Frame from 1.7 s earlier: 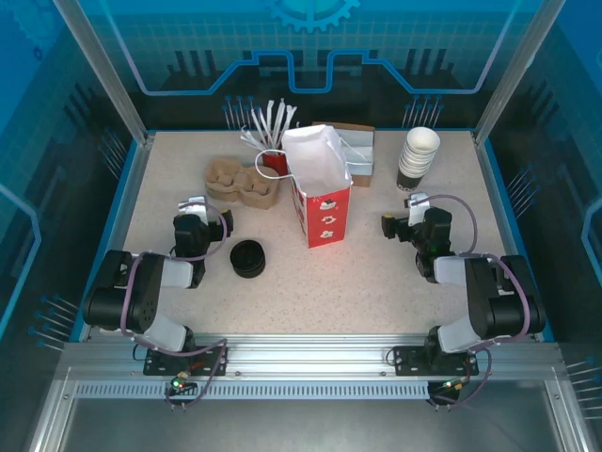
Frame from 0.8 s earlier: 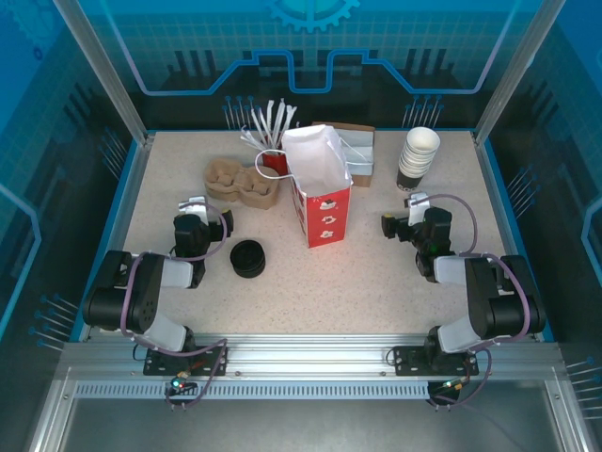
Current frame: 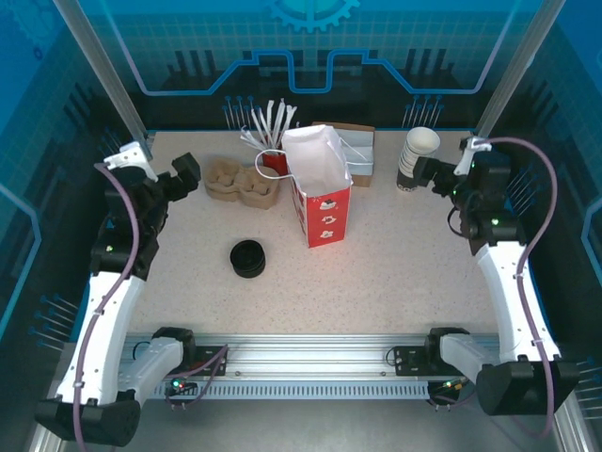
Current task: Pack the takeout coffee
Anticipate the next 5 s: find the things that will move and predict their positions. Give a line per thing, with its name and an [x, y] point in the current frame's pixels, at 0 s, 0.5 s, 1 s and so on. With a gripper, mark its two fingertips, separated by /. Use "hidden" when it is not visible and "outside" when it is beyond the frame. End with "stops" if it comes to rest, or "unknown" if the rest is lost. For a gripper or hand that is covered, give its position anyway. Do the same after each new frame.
green paper cup: [420, 149] [420, 149] [420, 149] [419, 149] [418, 150] [417, 151] [423, 137] [432, 124] [412, 171] [372, 251] [335, 266]
robot's left gripper: [150, 172]/[186, 157] [173, 203]/[206, 189] [180, 209]/[212, 196] [184, 210]/[214, 197] [186, 215]/[216, 201] [188, 215]/[218, 201] [193, 212]/[222, 199] [205, 207]/[233, 198] [217, 215]/[246, 209] [222, 232]/[252, 223] [223, 242]/[251, 230]
robot's right gripper: [423, 162]/[458, 171] [429, 140]/[457, 153] [432, 134]/[451, 143] [429, 141]/[443, 147] [431, 145]/[439, 149] [435, 147]/[436, 148] [440, 140]/[441, 140] [456, 116]/[457, 117] [441, 167]/[442, 167] [393, 244]/[394, 244] [355, 258]/[355, 258]

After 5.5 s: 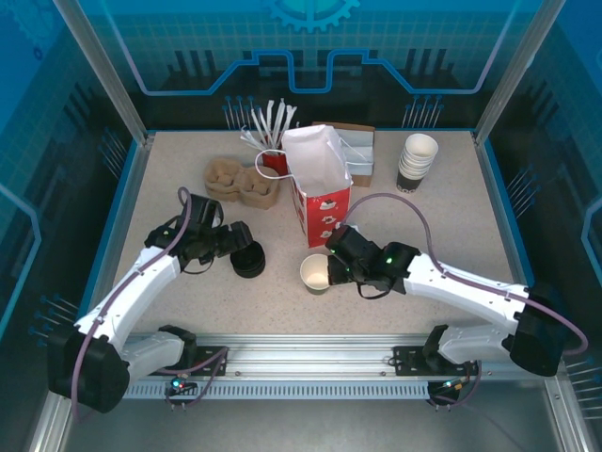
black plastic lid: [247, 255] [247, 255] [247, 255] [247, 255] [247, 255] [248, 254] [248, 252] [251, 249] [259, 245] [268, 246] [274, 247]
robot's left gripper: [219, 250]/[245, 238] [221, 253]/[244, 242] [221, 254]/[245, 244] [222, 254]/[243, 245] [225, 256]/[240, 250] [230, 259]/[239, 256] [232, 258]/[237, 256] [233, 254]/[237, 253] [241, 249]/[245, 249] [249, 247]/[253, 247] [258, 248]/[262, 248]
robot's right gripper: [335, 265]/[335, 265] [329, 264]/[330, 264] [322, 264]/[329, 263] [317, 255]/[332, 253] [334, 243]/[350, 242] [349, 249]/[365, 248] [351, 250]/[367, 250] [350, 251]/[365, 251] [320, 247]/[336, 245] [293, 239]/[311, 238] [286, 241]/[304, 239]

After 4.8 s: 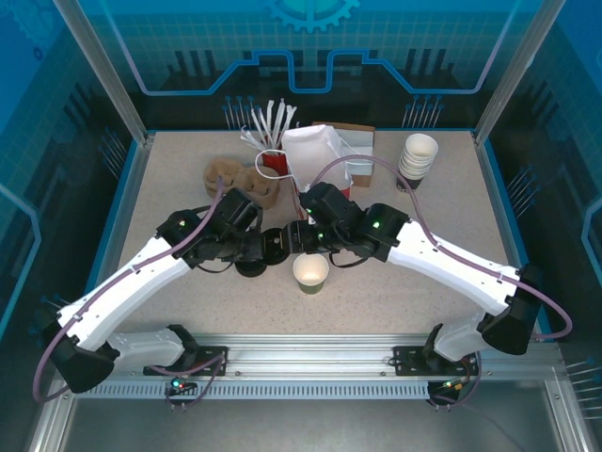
black plastic lid: [273, 247] [277, 247] [281, 247] [301, 245] [339, 247] [356, 269] [362, 278] [362, 279] [363, 280] [364, 282] [367, 283]
robot's left gripper: [254, 247]/[259, 247] [260, 249]/[265, 249] [262, 247]/[267, 247] [265, 234]/[281, 235] [307, 224]/[323, 238] [338, 240]/[346, 265] [343, 259]/[346, 289] [341, 268]/[342, 291] [344, 273]/[344, 286] [345, 276]/[345, 288] [347, 280]/[346, 286]
robot's right gripper: [287, 240]/[305, 238] [285, 241]/[302, 240] [291, 241]/[297, 241] [308, 239]/[311, 239] [358, 242]/[361, 243] [371, 273]/[373, 274] [369, 275]/[371, 276] [368, 277]/[370, 278] [369, 279]/[371, 279] [370, 280]/[372, 281] [372, 283]/[374, 284]

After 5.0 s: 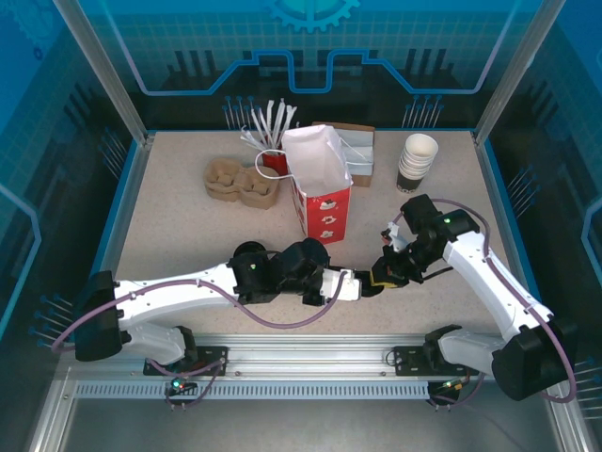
black plastic lid: [367, 283] [369, 281] [356, 262] [334, 257] [310, 255] [306, 255] [307, 259] [308, 262] stops
robot's left gripper: [347, 280]/[346, 286] [350, 276]/[350, 280] [338, 263]/[339, 266] [317, 262]/[319, 264] [296, 262]/[298, 263] [292, 261]/[293, 262] [293, 267]/[294, 267] [293, 268]/[296, 268] [291, 267]/[295, 266] [290, 269]/[294, 268] [289, 274]/[295, 272]
robot's right gripper: [372, 283]/[374, 284] [373, 275]/[381, 278] [390, 250]/[400, 254] [381, 249]/[389, 252] [361, 261]/[368, 264] [344, 261]/[353, 264] [336, 259]/[345, 262] [330, 262]/[339, 264] [325, 265]/[335, 268] stops

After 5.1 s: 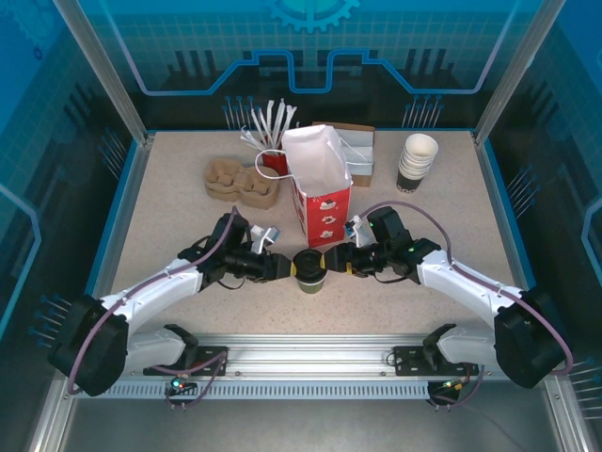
robot's left gripper: [288, 274]/[295, 273] [281, 264]/[295, 262] [283, 258]/[296, 256] [294, 263]/[304, 263] [292, 264]/[305, 264] [292, 264]/[304, 264] stops

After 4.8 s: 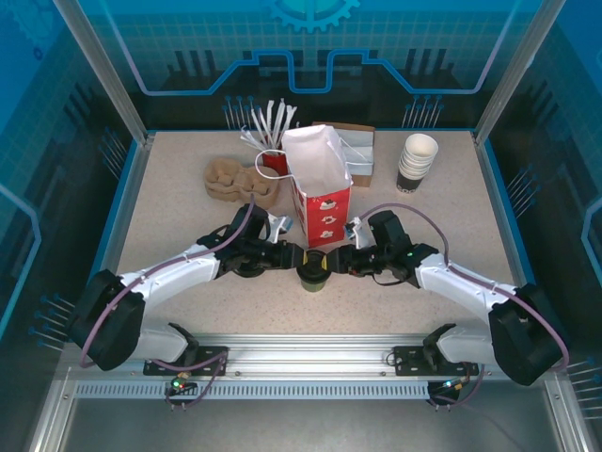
green paper cup: [313, 270] [312, 271] [312, 271] [312, 271] [312, 271] [312, 271] [307, 269] [293, 262] [282, 258] stops
black plastic lid: [314, 266] [313, 267] [312, 267] [312, 267] [312, 267] [312, 267] [307, 265] [293, 256] [281, 253] stops
robot's left gripper: [298, 261]/[305, 261] [292, 258]/[303, 258] [289, 257]/[308, 261] [291, 257]/[315, 269] [299, 256]/[324, 270] [300, 257]/[325, 272] [299, 255]/[321, 269] [277, 248]/[301, 258] [264, 246]/[293, 255] [252, 226]/[286, 233] [225, 201]/[256, 190]
robot's right gripper: [324, 265]/[333, 266] [325, 260]/[337, 263] [327, 259]/[339, 262] [350, 255]/[363, 258] [368, 258]/[380, 263] [368, 260]/[380, 265] [369, 260]/[381, 265] [370, 261]/[382, 266] [370, 260]/[382, 266] [373, 260]/[385, 266] [380, 255]/[391, 262]

